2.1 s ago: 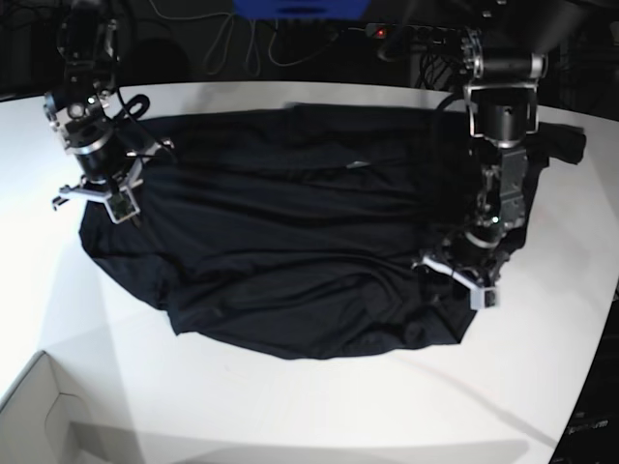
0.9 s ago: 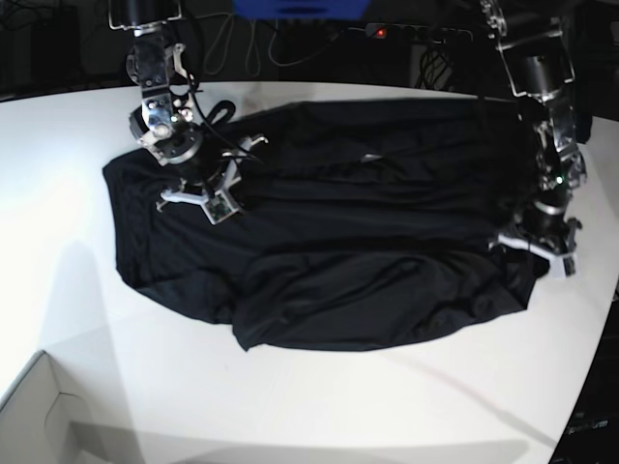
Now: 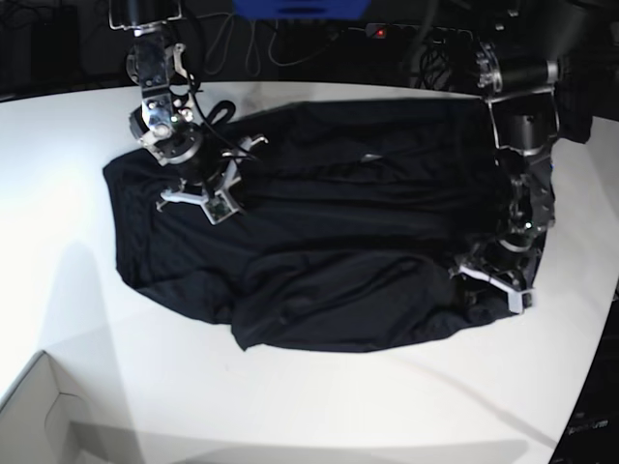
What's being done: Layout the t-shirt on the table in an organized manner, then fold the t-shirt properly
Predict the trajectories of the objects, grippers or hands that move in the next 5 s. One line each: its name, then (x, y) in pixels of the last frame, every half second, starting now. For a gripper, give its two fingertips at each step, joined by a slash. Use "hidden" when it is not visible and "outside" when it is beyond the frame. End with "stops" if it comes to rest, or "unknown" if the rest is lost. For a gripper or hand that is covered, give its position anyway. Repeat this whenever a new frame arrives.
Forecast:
black long-sleeved t-shirt: (340, 218) (340, 220) (345, 225) (349, 224) (347, 223) (344, 223) (344, 223) (344, 226) (344, 231) stops
robot's left gripper: (488, 293)/(462, 299) (483, 324)/(482, 325) (506, 353)/(504, 353) (549, 360)/(529, 376) (550, 311)/(522, 333) (524, 288)/(497, 309) (504, 320)/(499, 324) (474, 413)/(474, 413) outside (491, 357)/(447, 382) (499, 263)/(456, 283)
robot's right gripper: (243, 203)/(241, 204) (243, 203)/(241, 204) (242, 203)/(241, 204) (241, 199)/(239, 200) (232, 203)/(231, 204) (235, 203)/(233, 204) (233, 197)/(232, 198) (233, 197)/(232, 198) (222, 197)/(220, 198) (222, 219)/(219, 221) (241, 261)/(220, 274)

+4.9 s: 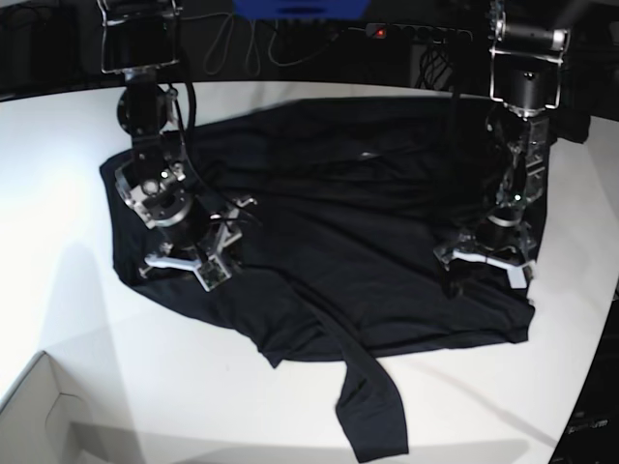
black long-sleeved t-shirt: (344, 231) (364, 228) (371, 226) (368, 225) (369, 218) (369, 218) (373, 216) (369, 217) stops
robot's left gripper: (490, 268)/(447, 287) (528, 254)/(486, 274) stops
robot's right gripper: (238, 265)/(217, 278) (247, 212)/(227, 224) (266, 230)/(245, 247) (325, 236)/(308, 254) (332, 247)/(315, 264) (322, 263)/(320, 265) (297, 300)/(296, 302) (203, 392)/(201, 393) (247, 327)/(224, 338) (259, 313)/(234, 324) (245, 304)/(238, 307)

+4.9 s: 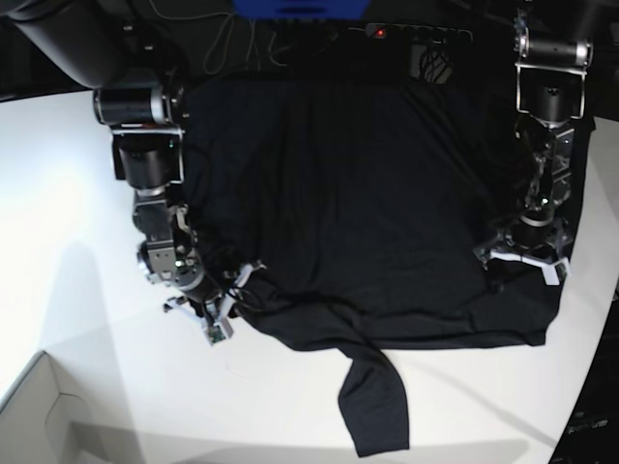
black long-sleeved t-shirt: (369, 217) (360, 225) (360, 225) (359, 226) (358, 226) (341, 240) (326, 247) (322, 247) (318, 247) (315, 249) (293, 264)
robot's left gripper: (530, 257)/(488, 278) (530, 257)/(488, 278) (530, 257)/(488, 278) (528, 257)/(487, 279) (528, 258)/(486, 279) (513, 292)/(470, 314) (485, 338)/(436, 355) (512, 302)/(458, 313) (562, 227)/(514, 246) (547, 205)/(502, 225) (516, 241)/(470, 258)
robot's right gripper: (245, 303)/(238, 306) (201, 359)/(200, 360) (192, 362)/(178, 366) (183, 307)/(166, 314) (197, 250)/(195, 251) (147, 302)/(145, 302) (124, 353)/(123, 353) (95, 287)/(94, 287) (149, 211)/(148, 212) (145, 232)/(143, 232) (113, 271)/(112, 271)

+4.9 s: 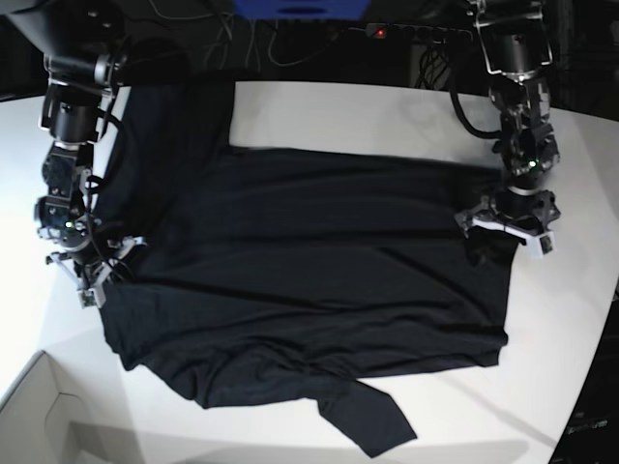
robot's left gripper: (517, 238)/(472, 255) (519, 267)/(472, 284) (475, 241)/(423, 251) (357, 161)/(298, 142) (270, 147)/(221, 108) (280, 166)/(230, 129) (306, 180)/(253, 147) (359, 196)/(302, 174) (333, 169)/(281, 140) (271, 155)/(231, 111) (251, 153)/(218, 116)
robot's right gripper: (117, 269)/(115, 270) (85, 287)/(84, 287) (91, 207)/(72, 213) (90, 155)/(66, 160) (97, 134)/(73, 140) (141, 100)/(117, 110) (169, 93)/(141, 105) (200, 138)/(198, 139) (193, 223)/(191, 224) (187, 244)/(185, 245) (184, 255)/(182, 256)

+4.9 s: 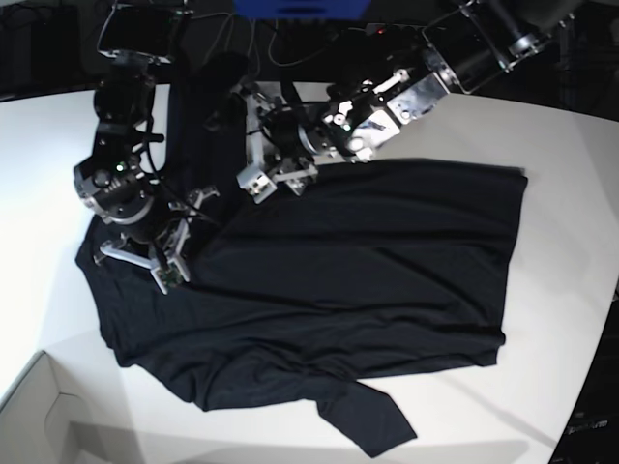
black long-sleeved t-shirt: (295, 268) (298, 270) (301, 272) (303, 274) (303, 275) (304, 277) (306, 277) (307, 279) (311, 286) (311, 287) (304, 277)
robot's left gripper: (256, 158)/(216, 114) (252, 132)/(252, 131) (361, 227)/(360, 226) (416, 277)/(416, 277) (323, 184)/(321, 182) (304, 155)/(281, 137) (250, 128)/(229, 109) (273, 141)/(272, 140) (382, 234)/(380, 234) (395, 262)/(394, 261) (328, 212)/(327, 210)
robot's right gripper: (184, 255)/(182, 256) (184, 260)/(182, 261) (189, 260)/(187, 262) (191, 206)/(189, 207) (195, 245)/(193, 246) (207, 295)/(205, 296) (217, 299)/(215, 300) (215, 300)/(213, 301) (205, 279)/(204, 281) (207, 220)/(205, 222) (164, 164)/(162, 165)

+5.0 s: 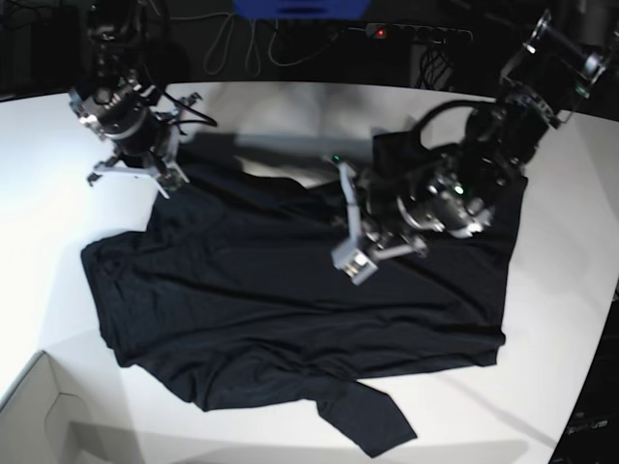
black long-sleeved t-shirt: (305, 277) (301, 270) (297, 262) (297, 262) (297, 262) (297, 259) (300, 256) (300, 257) (301, 257) (302, 258) (305, 267)
robot's left gripper: (335, 218)/(334, 217) (312, 177)/(312, 176) (338, 165)/(309, 129) (428, 164)/(382, 141) (409, 144)/(383, 131) (423, 133)/(420, 132) (491, 165)/(488, 164) (487, 147)/(485, 147) (484, 125)/(482, 125) (487, 126)/(485, 125) (495, 121)/(493, 120)
robot's right gripper: (170, 166)/(168, 168) (153, 124)/(151, 125) (159, 117)/(149, 124) (162, 113)/(148, 123) (165, 113)/(151, 122) (136, 124)/(121, 132) (144, 135)/(128, 143) (195, 130)/(171, 143) (207, 126)/(182, 138) (190, 153)/(188, 154) (161, 189)/(159, 190)

